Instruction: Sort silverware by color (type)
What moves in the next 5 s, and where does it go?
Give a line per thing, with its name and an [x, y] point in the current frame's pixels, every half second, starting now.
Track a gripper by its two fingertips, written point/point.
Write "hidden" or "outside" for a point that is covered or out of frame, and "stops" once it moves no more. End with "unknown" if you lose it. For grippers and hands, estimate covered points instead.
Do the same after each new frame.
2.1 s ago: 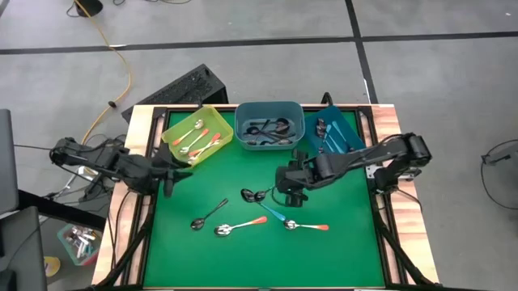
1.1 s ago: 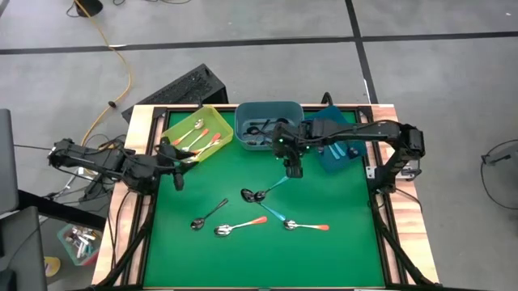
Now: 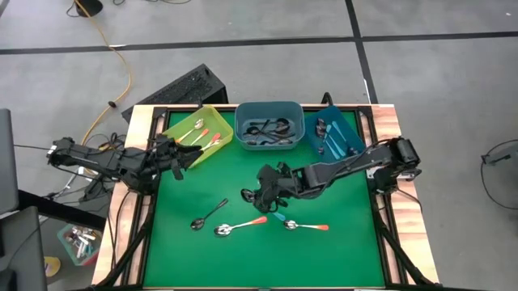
robot's left gripper: [201, 148]/[203, 151] [203, 154]/[204, 158] [202, 149]/[202, 155] [203, 152]/[204, 157] [203, 152]/[205, 158] [204, 155]/[206, 164] [203, 156]/[206, 166] [203, 155]/[205, 165] [201, 155]/[205, 164] [198, 148]/[203, 157] [197, 146]/[203, 154]
robot's right gripper: [255, 190]/[261, 181] [244, 195]/[249, 184] [246, 206]/[251, 195] [249, 197]/[252, 185] [256, 192]/[254, 180] [259, 198]/[258, 186] [269, 199]/[266, 189] [270, 192]/[267, 182] [272, 192]/[271, 186] [269, 190]/[269, 189] [264, 191]/[264, 190]

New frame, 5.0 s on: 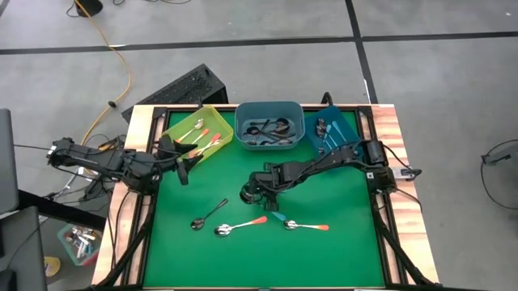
small dark spoon with blue handle: [268, 193] [268, 190] [279, 187] [298, 162] [325, 139] [334, 141] [334, 144] [332, 142] stops
robot's left gripper: [198, 146]/[203, 155] [197, 145]/[202, 154] [197, 145]/[202, 151] [197, 146]/[202, 151] [195, 143]/[200, 148] [194, 139]/[200, 143] [194, 137]/[200, 140] [194, 138]/[200, 141] [195, 139]/[201, 143] [199, 143]/[204, 150] [200, 143]/[204, 151]
robot's right gripper: [263, 190]/[263, 190] [260, 190]/[260, 190] [276, 185]/[276, 184] [287, 157]/[288, 157] [321, 133]/[321, 133] [337, 134]/[337, 134] [337, 140]/[337, 139] [331, 139]/[334, 137] [325, 127]/[334, 123] [301, 133]/[306, 127] [284, 162]/[288, 155]

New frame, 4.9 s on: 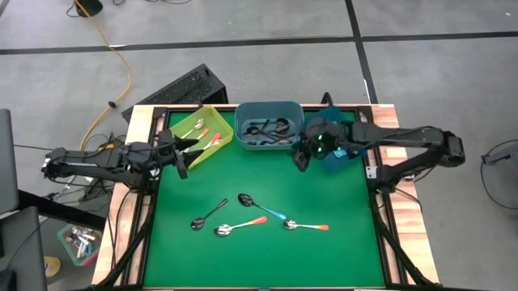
robot's left gripper: [199, 141]/[203, 150] [201, 146]/[204, 155] [209, 165]/[209, 175] [210, 185]/[208, 196] [205, 178]/[208, 189] [210, 180]/[212, 191] [215, 179]/[218, 190] [215, 175]/[218, 186] [215, 172]/[219, 183] [216, 171]/[219, 182] [205, 158]/[208, 169]
robot's right gripper: [287, 153]/[291, 147] [270, 184]/[274, 176] [287, 209]/[291, 200] [296, 228]/[300, 219] [297, 230]/[300, 221] [300, 229]/[302, 219] [303, 228]/[304, 218] [302, 228]/[303, 219] [303, 229]/[304, 220] [302, 225]/[302, 224] [300, 227]/[300, 226]

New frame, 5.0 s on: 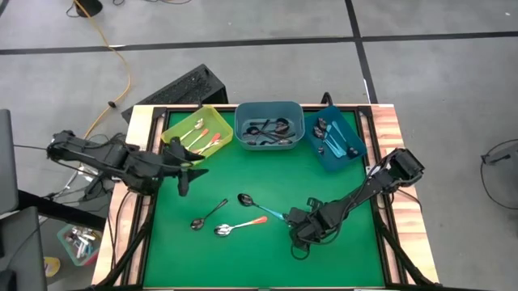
small silver spoon with orange handle: [299, 221] [293, 224] [269, 195] [244, 167] [227, 150] [210, 135] [200, 130] [201, 131] [203, 123] [202, 118] [201, 116]
robot's left gripper: [205, 158]/[208, 169] [189, 144]/[192, 155] [180, 137]/[184, 148] [182, 138]/[186, 148] [178, 131]/[183, 139] [173, 124]/[179, 130] stops
robot's right gripper: [300, 227]/[300, 226] [291, 226]/[291, 226] [278, 211]/[278, 211] [245, 175]/[245, 175] [232, 134]/[233, 134] [213, 126]/[213, 126] [197, 131]/[197, 131] [203, 132]/[203, 132] [204, 124]/[204, 124] [203, 113]/[203, 113] [201, 117]/[201, 117]

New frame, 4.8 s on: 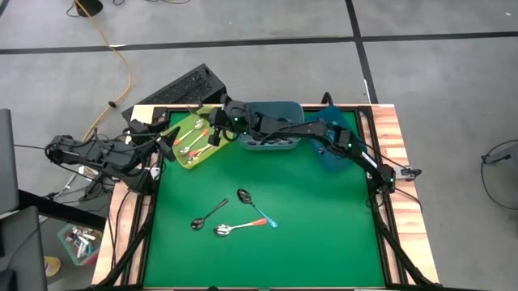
small silver spoon with orange handle: [202, 115] [200, 118] [198, 121] [197, 125] [197, 127] [199, 128] [199, 132] [200, 133] [200, 133] [204, 140] [206, 143]
robot's right gripper: [201, 115]/[201, 115] [200, 118]/[200, 118] [193, 121]/[193, 121] [194, 125]/[194, 125] [197, 127]/[197, 127] [199, 128]/[199, 128] [200, 133]/[200, 133] [200, 134]/[200, 134] [200, 134]/[200, 133] stops

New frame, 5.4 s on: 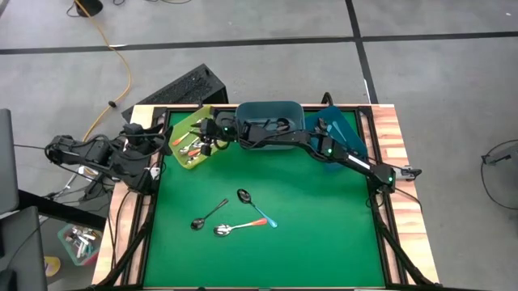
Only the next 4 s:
robot's left gripper: [164, 124]/[172, 127] [165, 126]/[173, 128] [172, 122]/[178, 124] [187, 122]/[192, 127] [206, 127]/[210, 133] [219, 128]/[223, 135] [233, 166]/[237, 175] [229, 188]/[232, 198] [218, 200]/[221, 210]
robot's right gripper: [191, 131]/[192, 125] [188, 124]/[190, 118] [191, 103]/[193, 96] [215, 72]/[218, 63] [278, 54]/[283, 44] [355, 76]/[359, 67] [366, 101]/[369, 94] [358, 119]/[361, 112] [343, 133]/[346, 126]

